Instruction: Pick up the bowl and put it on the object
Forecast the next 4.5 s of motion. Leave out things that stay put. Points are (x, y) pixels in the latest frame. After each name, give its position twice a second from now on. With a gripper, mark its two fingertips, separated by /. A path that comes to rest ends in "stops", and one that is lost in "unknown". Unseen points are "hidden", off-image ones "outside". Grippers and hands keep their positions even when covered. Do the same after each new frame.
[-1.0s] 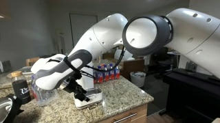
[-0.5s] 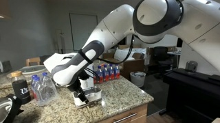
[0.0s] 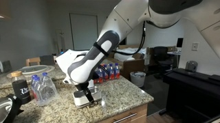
gripper: (89, 94)/(93, 102) (96, 91)/(100, 100) (109, 92)/(112, 103) (120, 101)/(120, 110) (128, 97)/(124, 100) (127, 96)/(124, 100) (127, 96)/(124, 100) (127, 96)/(124, 100) (127, 96)/(124, 100) (125, 93)/(120, 96)

